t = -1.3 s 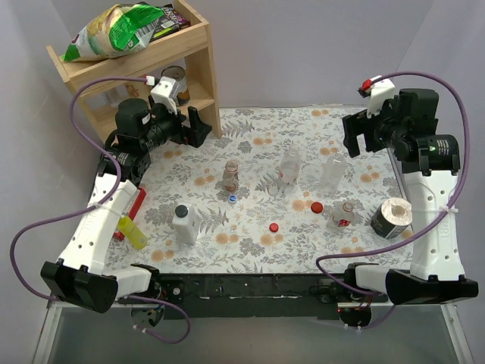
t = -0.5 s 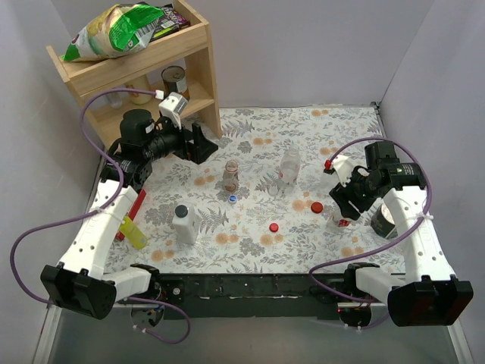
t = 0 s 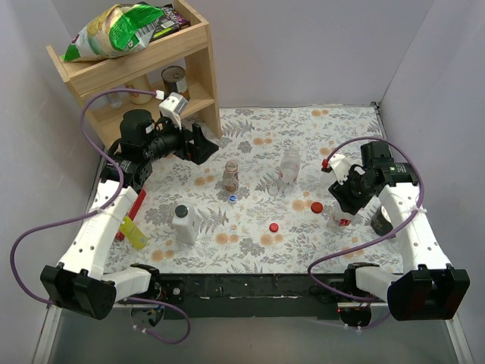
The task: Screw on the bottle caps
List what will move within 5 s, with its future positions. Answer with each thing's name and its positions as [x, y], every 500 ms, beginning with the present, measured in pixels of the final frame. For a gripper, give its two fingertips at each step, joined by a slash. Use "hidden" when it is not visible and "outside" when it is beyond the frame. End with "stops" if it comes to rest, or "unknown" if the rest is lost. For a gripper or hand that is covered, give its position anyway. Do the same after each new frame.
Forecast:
clear bottle with red label: [341, 216] [324, 209] [307, 201] [291, 194] [282, 191] [277, 192] [256, 179] [215, 146] [199, 136] stops
robot's left gripper: [196, 135]/[218, 146] [203, 138]/[223, 151] [262, 179]/[268, 205] [274, 188]/[277, 213] [277, 192]/[279, 214] [278, 195]/[279, 213] [251, 182]/[258, 198] [210, 149]/[225, 160] [200, 142]/[215, 152] stops
robot's right gripper: [343, 210]/[351, 199] [343, 205]/[347, 199] [318, 199]/[320, 191] [299, 187]/[300, 179] [290, 186]/[290, 177] [288, 187]/[289, 179] [291, 168]/[299, 145] [286, 211]/[285, 196] [277, 230]/[273, 218] [274, 232]/[269, 220] [274, 233]/[269, 223]

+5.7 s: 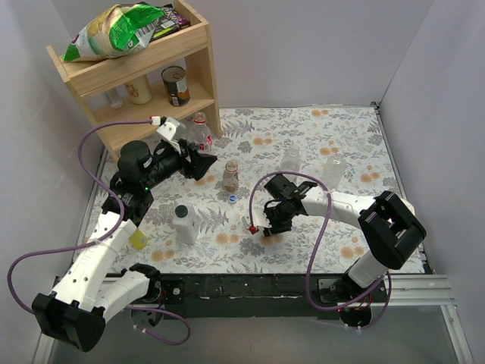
clear bottle with red label: [199, 138] [203, 142] [220, 175] [240, 211] [248, 219] [248, 219] [249, 219] [249, 218] [248, 218] [245, 215] [244, 214]
small red bottle cap: hidden hidden [275, 190] [283, 198] [275, 205] [265, 210] [262, 211] [261, 210] [260, 209] [259, 206] hidden
robot's left gripper: [202, 146]/[216, 155] [204, 149]/[217, 159] [221, 173]/[228, 189] [248, 216]/[248, 233] [253, 217]/[253, 235] [253, 216]/[253, 234] [253, 215]/[253, 233] [252, 215]/[253, 233] [250, 216]/[252, 234] [245, 214]/[249, 230] [245, 214]/[249, 231]
robot's right gripper: [274, 233]/[270, 224] [276, 231]/[272, 225] [274, 204]/[272, 196] [284, 204]/[283, 194] [271, 212]/[268, 202] [263, 217]/[259, 207] [263, 213]/[260, 204] [262, 212]/[259, 203] [262, 214]/[259, 205] [256, 206]/[258, 198] [246, 203]/[250, 179]

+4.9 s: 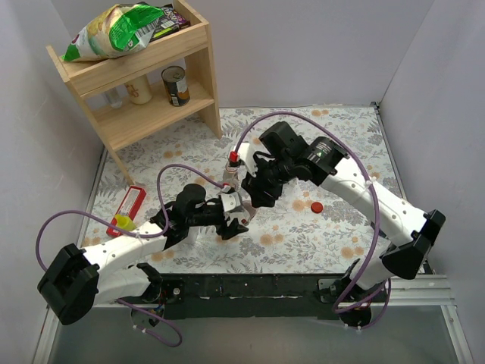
small red bottle cap: hidden [261, 207] [262, 214] hidden hidden [259, 204] [257, 191] [263, 200] [264, 211] hidden hidden
robot's left gripper: [244, 212]/[249, 229] [248, 219]/[250, 236] [250, 220]/[249, 238] [250, 220]/[249, 238] [249, 219]/[248, 237] [238, 208]/[243, 225] [235, 197]/[243, 213] [243, 214]/[245, 231] [246, 218]/[246, 235] [247, 217]/[246, 235] [245, 210]/[247, 228]
robot's right gripper: [252, 205]/[255, 192] [270, 216]/[265, 189] [276, 219]/[266, 199] [269, 221]/[261, 208] [267, 219]/[262, 210] [259, 207]/[257, 199] [254, 191]/[257, 182] [279, 204]/[275, 183] [275, 217]/[265, 198] [270, 221]/[261, 206] [265, 210]/[261, 201]

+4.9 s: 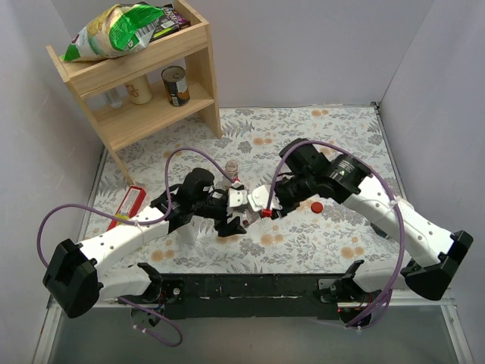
clear bottle with red label: [247, 215] [242, 197] [242, 205] [242, 213] [243, 211] [243, 206] [240, 191] [243, 206] [243, 212] [242, 211] [241, 200]
small red bottle cap: hidden [256, 185] [258, 196] [261, 208] [260, 204] [259, 198] [254, 178] [259, 195] [259, 203] [258, 204] [255, 189]
robot's left gripper: [245, 212]/[247, 230] [230, 187]/[239, 202] [241, 189]/[246, 206] [241, 209]/[239, 228] [242, 210]/[240, 228] [238, 198]/[241, 217] [229, 180]/[237, 197] [242, 202]/[243, 221] [243, 211]/[241, 230] [242, 212]/[241, 230] [234, 197]/[240, 214]
robot's right gripper: [266, 212]/[262, 203] [253, 184]/[255, 177] [270, 186]/[268, 164] [275, 214]/[268, 193] [264, 217]/[258, 203] [258, 203]/[256, 194] [252, 186]/[255, 177] [275, 203]/[272, 182] [264, 210]/[258, 192] [259, 210]/[255, 201] [252, 193]/[254, 185]

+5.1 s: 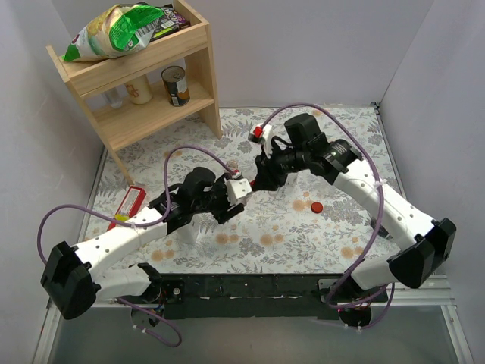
clear bottle with red label: [241, 196] [247, 193] [248, 192] [247, 193] [248, 190] [249, 183] [252, 179] [280, 166] [345, 131] [377, 149] [370, 157]
small red bottle cap: [255, 184] [260, 181] [261, 179] [258, 180] [259, 178] [258, 168] [261, 164] [290, 147] hidden hidden hidden
robot's left gripper: [233, 193]/[240, 210] [243, 192]/[249, 210] [247, 191]/[250, 210] [248, 191]/[251, 211] [248, 191]/[251, 210] [247, 184]/[252, 202] [243, 173]/[255, 196] [237, 177]/[250, 204] [242, 180]/[254, 208] [240, 182]/[252, 209] [237, 181]/[250, 208]
robot's right gripper: [252, 187]/[254, 181] [267, 177]/[269, 160] [265, 182]/[263, 162] [260, 185]/[257, 169] [257, 183]/[255, 169] [255, 171]/[255, 162] [256, 163]/[257, 155] [280, 157]/[282, 148] [362, 100]/[371, 95] [379, 136]/[387, 134] [373, 141]/[380, 138]

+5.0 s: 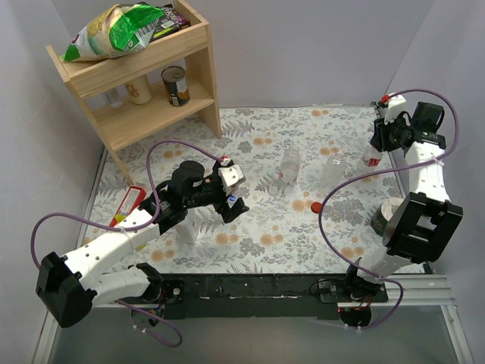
clear bottle with red label: [370, 158] [368, 165] [368, 166] [369, 168] [369, 168] [369, 168] [369, 168] hidden hidden hidden [369, 168]
clear unlabelled bottle: [333, 172] [333, 172] [333, 172] [333, 172] [333, 172] [332, 175] [331, 180] [312, 190] [306, 191] [302, 187] [296, 176]
robot's left gripper: [237, 181]/[249, 208] [236, 181]/[249, 207] [236, 181]/[249, 208] [236, 181]/[249, 207] [237, 181]/[249, 207] [236, 181]/[249, 207] [250, 176]/[260, 204] [285, 187]/[290, 215] [298, 195]/[302, 221] [300, 199]/[302, 216] [254, 155]/[261, 169]
robot's right gripper: [373, 141]/[380, 138] [370, 148]/[377, 146] [368, 150]/[378, 146] [367, 145]/[381, 139] [331, 150]/[346, 135] [329, 159]/[339, 150] [334, 160]/[339, 154] [323, 169]/[327, 163] [320, 171]/[322, 165] [318, 174]/[321, 168] [318, 134]/[329, 111]

